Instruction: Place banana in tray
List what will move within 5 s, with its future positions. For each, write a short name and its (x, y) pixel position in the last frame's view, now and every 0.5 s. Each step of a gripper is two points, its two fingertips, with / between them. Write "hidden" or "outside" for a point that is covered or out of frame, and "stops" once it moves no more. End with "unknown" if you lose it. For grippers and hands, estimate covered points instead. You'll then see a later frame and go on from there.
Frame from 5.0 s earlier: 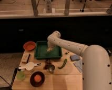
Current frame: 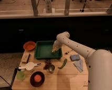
robot's right gripper: (56, 51)/(54, 49) (56, 51)/(54, 49) (56, 51)/(54, 49) stops

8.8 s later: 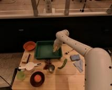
yellow banana: (55, 49) (55, 49) (56, 49) (56, 49) (55, 49) (54, 51) stops
robot's right gripper: (56, 49)/(55, 49) (56, 49)/(55, 49) (57, 50)/(55, 49) (58, 51)/(54, 48) (60, 52)/(51, 46) (59, 51)/(50, 46) stops

